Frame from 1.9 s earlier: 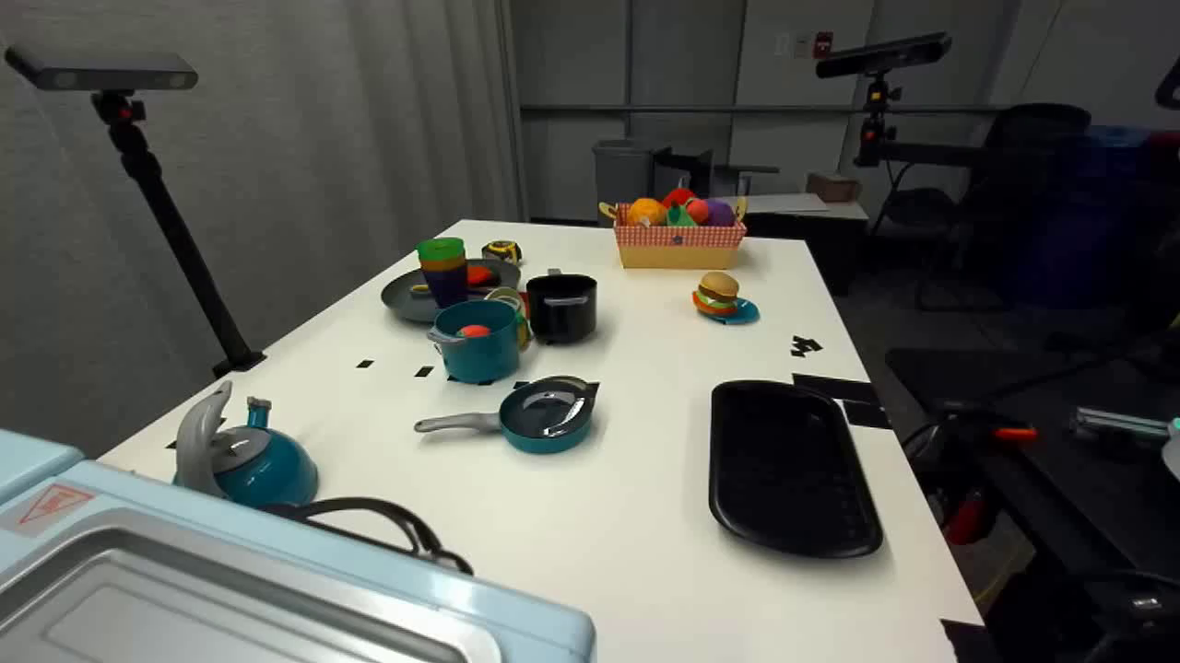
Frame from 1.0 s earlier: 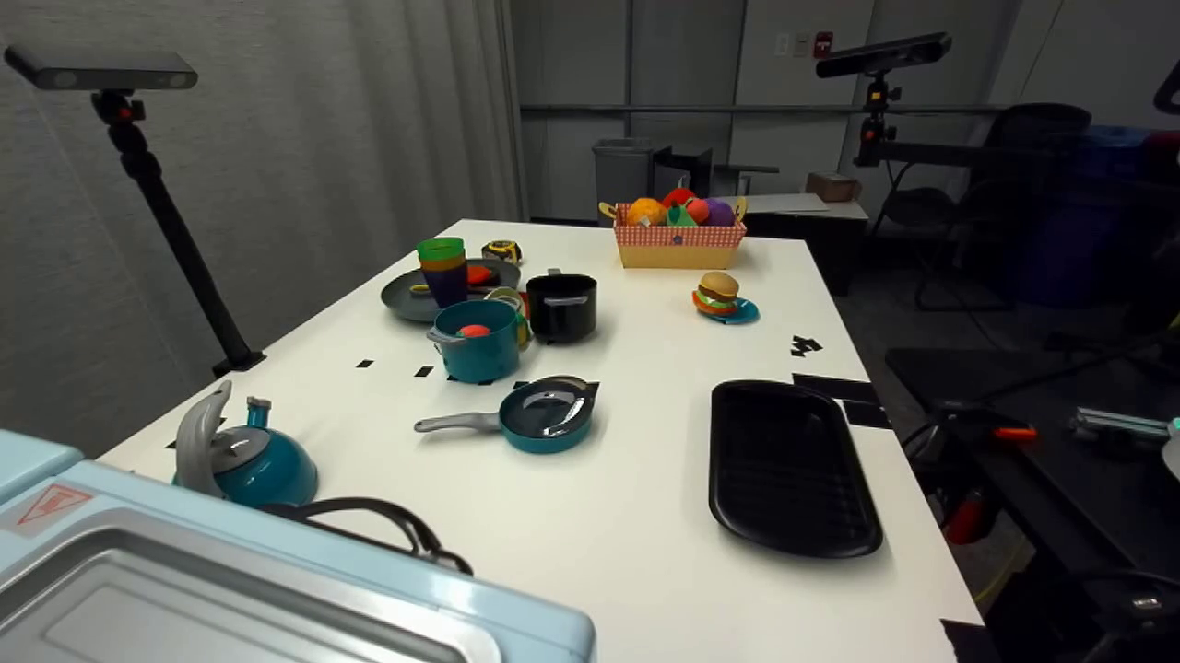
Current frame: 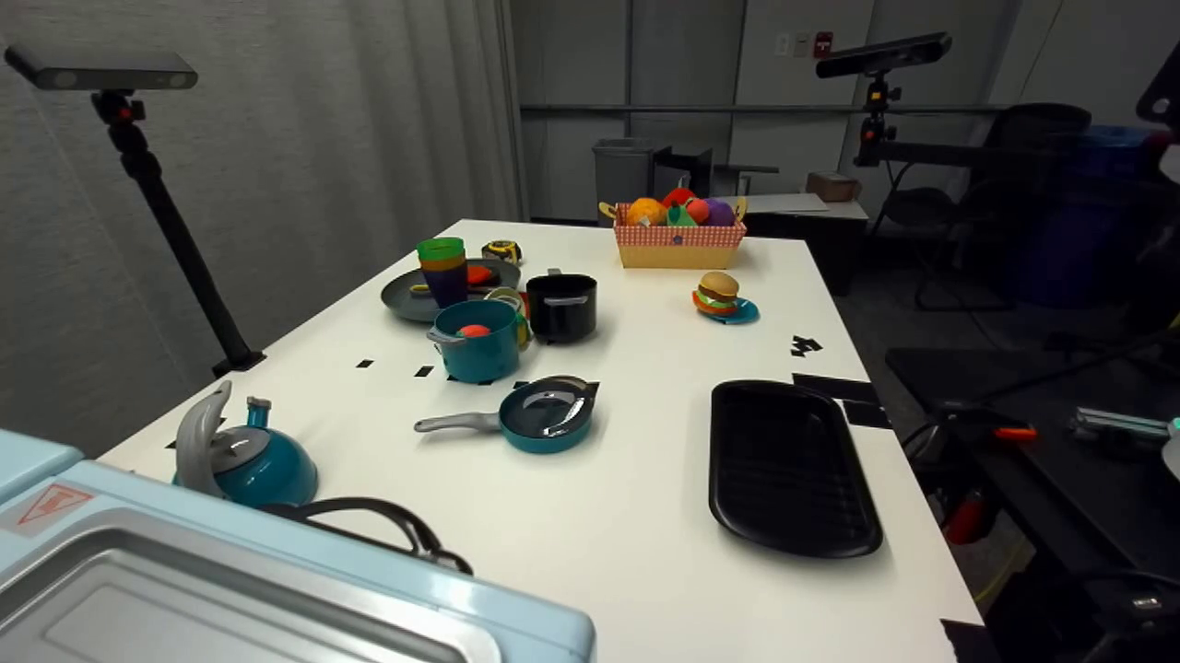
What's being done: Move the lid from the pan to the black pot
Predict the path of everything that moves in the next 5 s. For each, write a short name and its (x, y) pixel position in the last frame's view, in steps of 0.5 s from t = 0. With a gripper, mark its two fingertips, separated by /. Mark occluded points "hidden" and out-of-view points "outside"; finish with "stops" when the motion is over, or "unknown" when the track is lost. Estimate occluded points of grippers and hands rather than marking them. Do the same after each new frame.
gripper: outside (1026, 209)/outside (923, 175)/(1005, 225) (917, 172)/(988, 218) (875, 202)/(926, 250) (760, 240)/(772, 290) (667, 235)/(666, 284) (606, 267)/(593, 316) (586, 305)/(569, 352) (573, 331)/(557, 381) (565, 352)/(549, 404)

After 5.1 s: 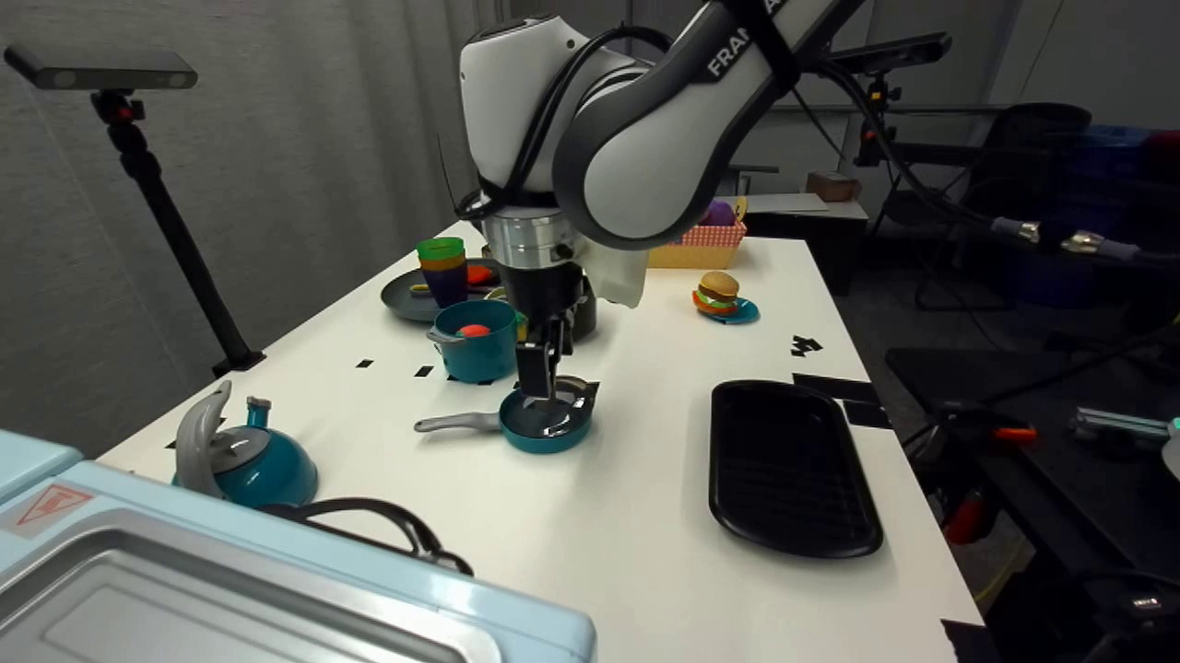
transparent round lid: (548, 407) (548, 407) (546, 408) (545, 404) (544, 396) (549, 372) (560, 328) (602, 274) (621, 244) (623, 230) (625, 216)
gripper: (563, 355)/(546, 407) (561, 359)/(542, 408) (560, 367)/(541, 416) (552, 382)/(540, 417) (544, 387)/(542, 395) (536, 370)/(533, 377) (551, 319)/(546, 326) (605, 263)/(600, 267) (643, 217)/(637, 220) (634, 201)/(628, 203) (629, 204)/(624, 206)

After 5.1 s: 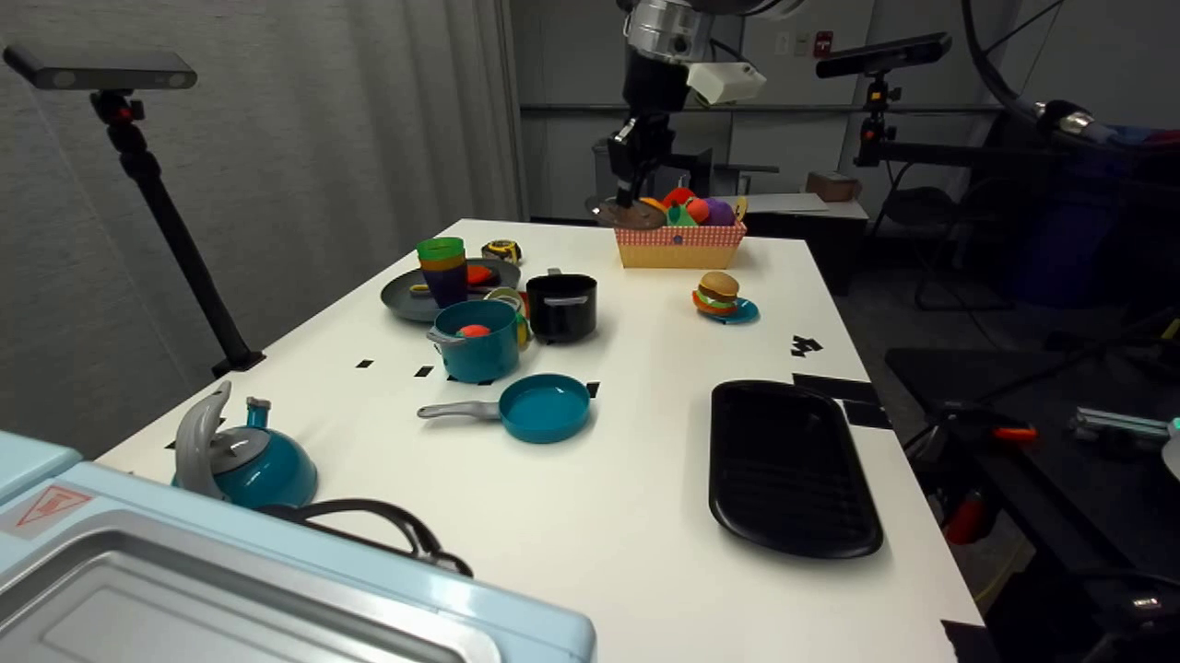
transparent round lid: (625, 214) (619, 208) (618, 204) (616, 201) (616, 201) (605, 220) (579, 232) (564, 252) (556, 264) stops
gripper: (630, 203)/(625, 206) (625, 200)/(619, 202) (623, 195)/(618, 197) (621, 193)/(616, 194) (621, 193)/(616, 194) (608, 212)/(602, 214) (585, 222)/(579, 224) (570, 247)/(564, 249) (556, 261)/(550, 263) stops

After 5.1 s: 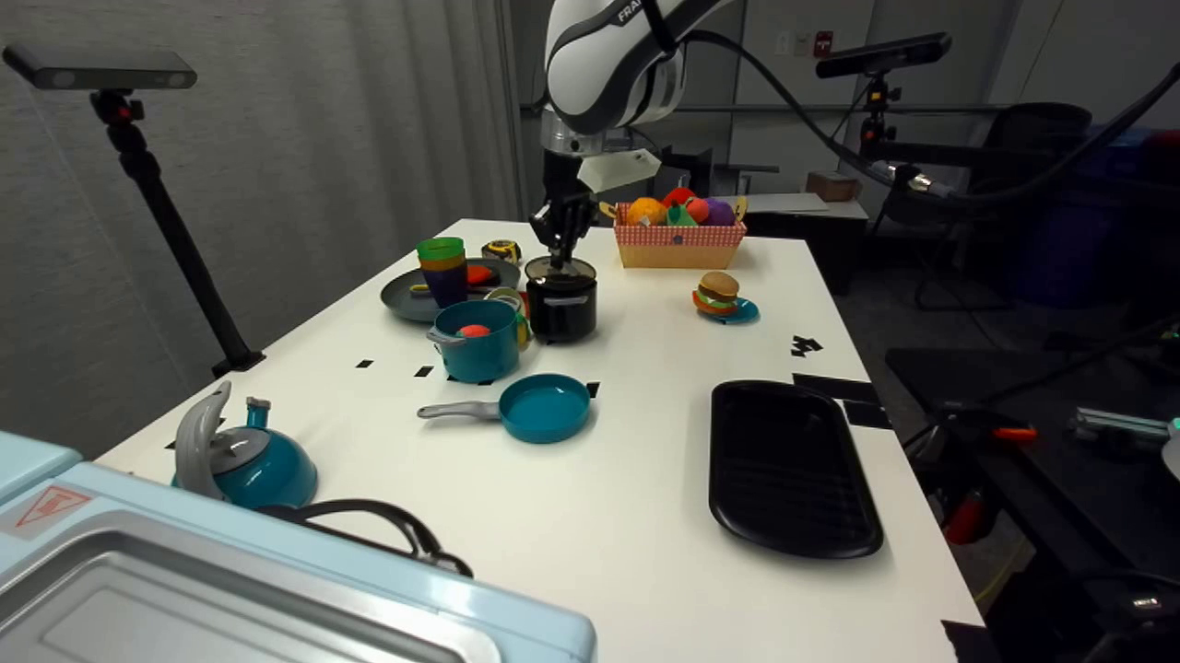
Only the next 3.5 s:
gripper: (564, 264)/(558, 266) (574, 264)/(551, 275) (574, 248)/(537, 265) (546, 211)/(507, 228) (538, 186)/(498, 204) (560, 181)/(524, 203) (595, 181)/(564, 205) (598, 185)/(567, 210)

